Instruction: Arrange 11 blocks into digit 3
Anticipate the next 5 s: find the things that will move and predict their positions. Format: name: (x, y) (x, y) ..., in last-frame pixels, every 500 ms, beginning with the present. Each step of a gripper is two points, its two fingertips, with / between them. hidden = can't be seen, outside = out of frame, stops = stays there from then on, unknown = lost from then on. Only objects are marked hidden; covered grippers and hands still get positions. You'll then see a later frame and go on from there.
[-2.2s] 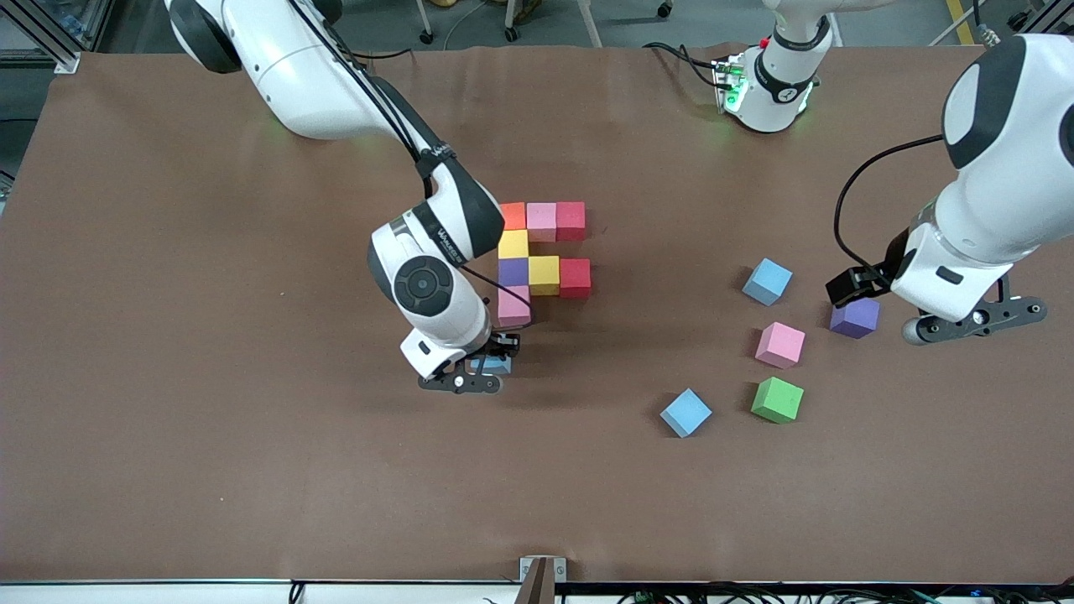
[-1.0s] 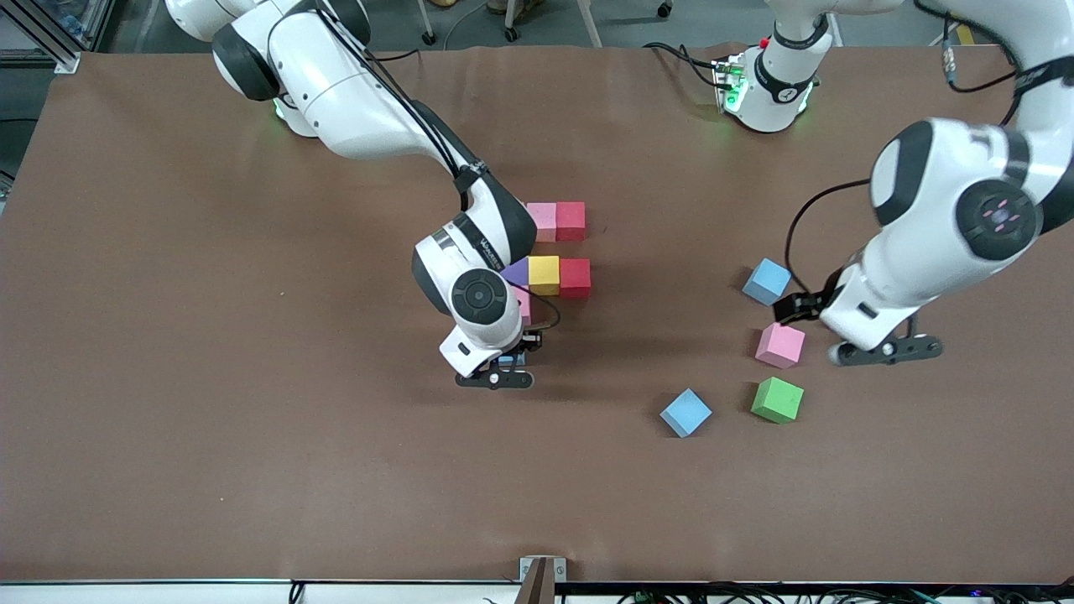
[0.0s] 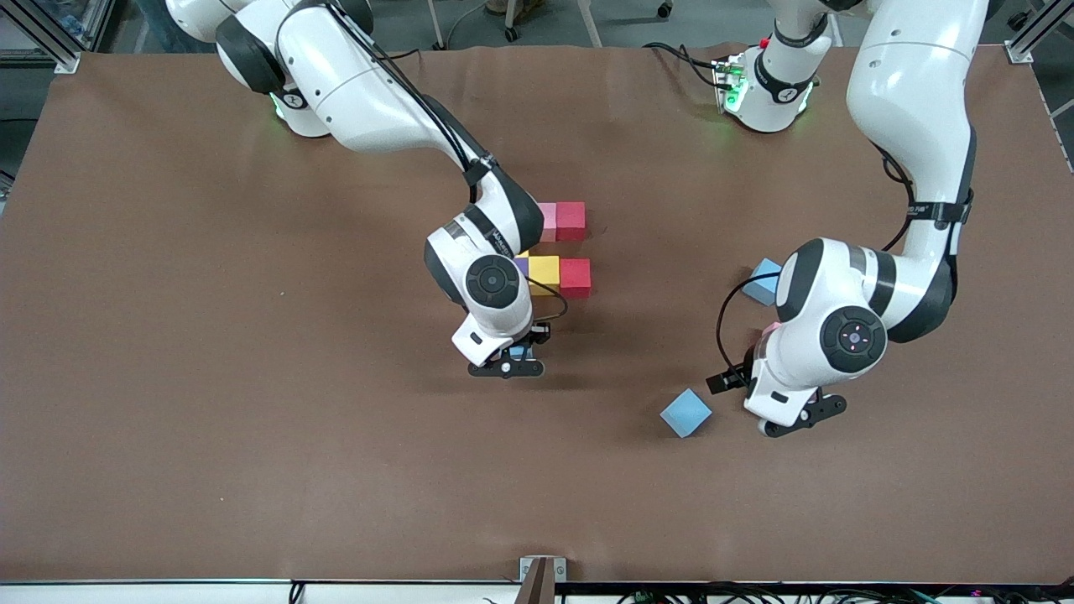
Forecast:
blue block: (685, 413) (685, 413) (685, 413) (685, 413) (685, 413) (685, 413) (684, 413) (681, 414) (673, 415) (646, 401) (632, 389)
robot's left gripper: (719, 384)/(765, 366) (710, 399)/(754, 381) (701, 411)/(743, 390) (695, 429)/(732, 402) (692, 432)/(727, 405) (685, 438)/(720, 411) (671, 438)/(704, 411) (676, 436)/(700, 416) (676, 437)/(694, 418) (649, 419)/(663, 397) (643, 406)/(650, 380)

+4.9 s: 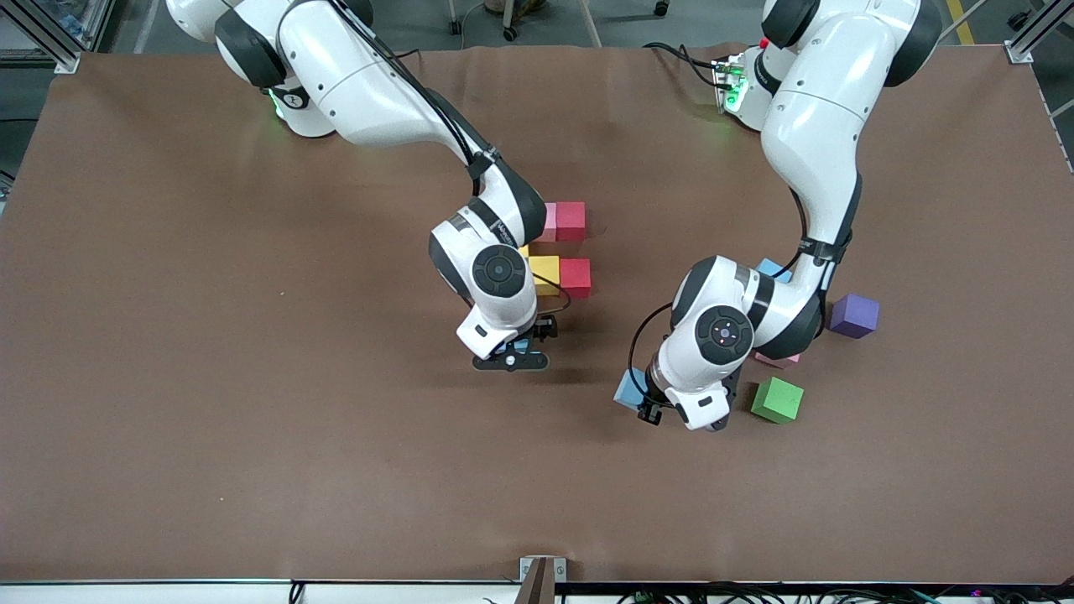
blue block: (634, 391) (618, 378) (592, 363) (568, 345) (559, 338) (554, 336) stops
robot's left gripper: (644, 409)/(651, 383) (634, 396)/(635, 369) (608, 377)/(603, 351) (580, 355)/(574, 330) (571, 347)/(566, 323) (566, 346)/(562, 322) stops
robot's right gripper: (494, 339)/(539, 338) (448, 348)/(497, 348) (292, 354)/(347, 355) (149, 339)/(208, 340) (133, 285)/(192, 287) (91, 249)/(155, 252) (78, 247)/(146, 246) (90, 243)/(157, 243) (83, 244)/(151, 243) (73, 242)/(143, 241) (37, 221)/(113, 221)

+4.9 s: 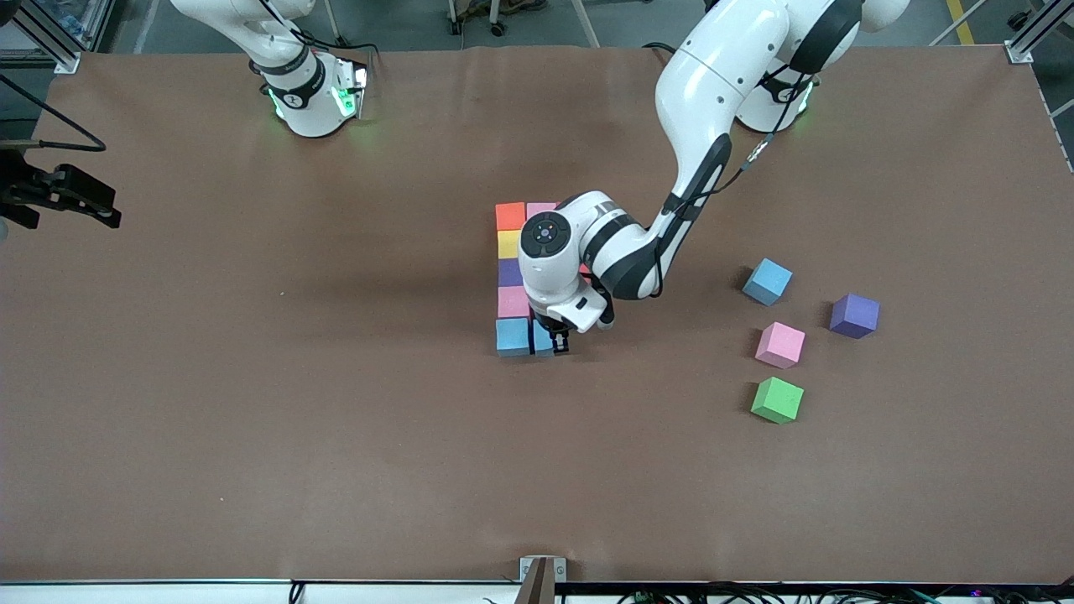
robot's left gripper: (561, 349)/(557, 325) (559, 350)/(556, 326) (559, 350)/(556, 326) (559, 349)/(556, 326) (558, 356)/(554, 315) (555, 358)/(553, 317) (575, 353)/(577, 308) (666, 358)/(677, 311) (742, 342)/(764, 297) (754, 321)/(782, 285) (773, 305)/(797, 269)
robot's right gripper: (39, 222)/(115, 221) (48, 208)/(123, 207) (56, 194)/(130, 191) (53, 193)/(125, 191) (64, 199)/(134, 198) (63, 192)/(133, 191) (58, 197)/(128, 196) (57, 197)/(126, 195) stops

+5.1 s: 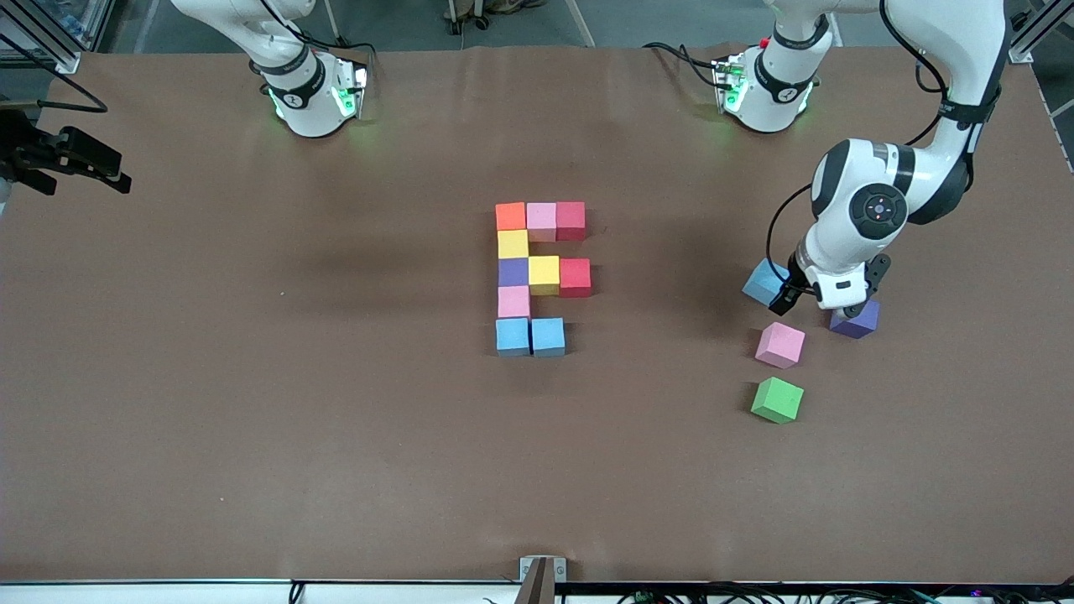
blue block: (767, 282) (767, 282) (764, 283) (744, 298) (681, 320) (627, 333) (608, 333) (598, 337) (589, 341) stops
robot's left gripper: (776, 305)/(799, 269) (775, 302)/(794, 265) (766, 300)/(784, 267) (752, 312)/(761, 289) (690, 337)/(695, 313) (635, 350)/(636, 325) (613, 347)/(609, 322) (607, 349)/(603, 325) (597, 354)/(594, 329) (593, 355)/(590, 331) (588, 352)/(586, 328)

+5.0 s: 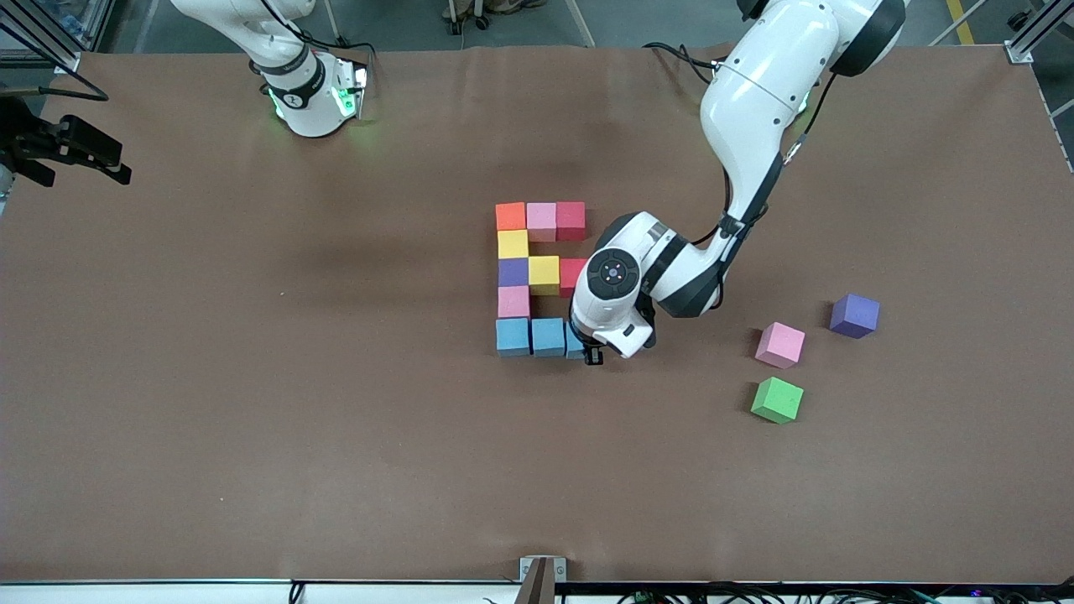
robot's left gripper: (588, 353)/(586, 328) (585, 350)/(583, 326) (585, 351)/(583, 325) (582, 358)/(583, 316) (582, 357)/(582, 314) (586, 345)/(599, 300) (628, 337)/(663, 298) (729, 300)/(784, 270) (850, 241)/(921, 228) (898, 162)/(970, 157) (888, 157)/(960, 153)

